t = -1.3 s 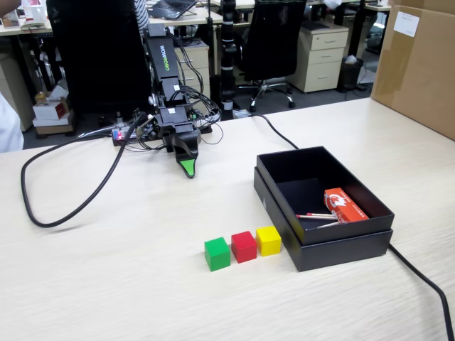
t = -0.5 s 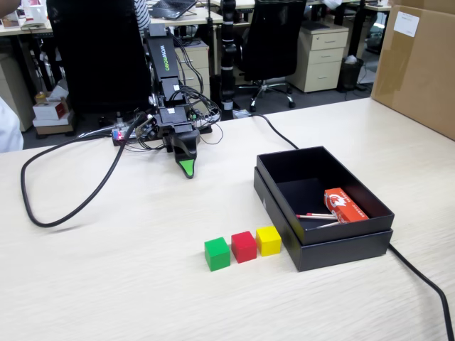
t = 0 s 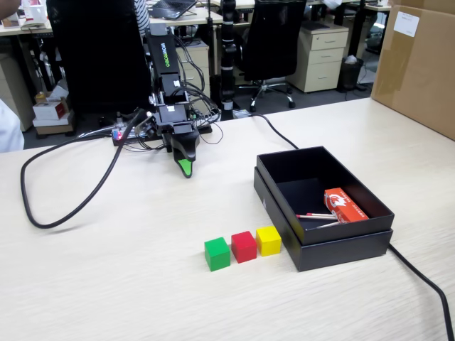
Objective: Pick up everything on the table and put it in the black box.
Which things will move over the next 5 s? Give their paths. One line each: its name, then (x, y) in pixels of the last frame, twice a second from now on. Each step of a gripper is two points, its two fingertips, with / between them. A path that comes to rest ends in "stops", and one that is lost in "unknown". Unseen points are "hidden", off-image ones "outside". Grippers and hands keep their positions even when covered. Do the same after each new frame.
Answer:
green cube: (218, 254) (218, 254) (218, 254) (218, 254) (216, 250) (237, 191) (273, 161) (303, 191) (303, 197) stops
black robot gripper: (188, 177)/(193, 161) (195, 197)/(202, 192) (201, 218)/(212, 224) (207, 238)/(221, 255) (212, 247)/(218, 262) (233, 193)/(243, 204) (269, 165)/(282, 173) (297, 196)/(312, 201) (279, 162)/(303, 153) (242, 205)/(259, 212) (238, 232)/(254, 245)

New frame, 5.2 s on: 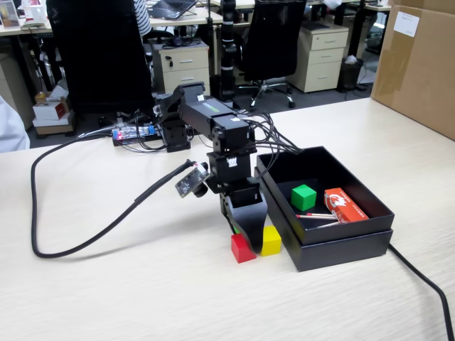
red cube: (244, 247) (237, 237) (230, 227) (258, 208) (295, 186) (309, 180) (309, 185) stops
yellow cube: (268, 241) (268, 241) (268, 241) (268, 241) (268, 241) (268, 241) (268, 241) (267, 239) (264, 234) (265, 216) (281, 147)
black robot gripper: (240, 239)/(257, 253) (233, 234)/(244, 247) (227, 229)/(232, 241) (255, 211)/(262, 220) (291, 190)/(303, 196) (289, 183)/(304, 190) (263, 187)/(279, 195) (249, 197)/(265, 206) (253, 216)/(265, 227) (261, 218)/(270, 230) (276, 151)/(288, 158)

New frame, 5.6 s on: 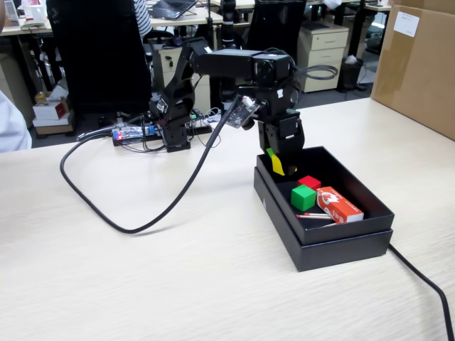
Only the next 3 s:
yellow cube: (284, 163) (283, 174) (283, 185) (283, 190) stops
black robot gripper: (279, 167)/(289, 175) (259, 144)/(272, 143) (238, 121)/(255, 110) (210, 133)/(223, 122) (183, 163)/(189, 157) (184, 176)/(191, 160) (185, 177)/(192, 160)

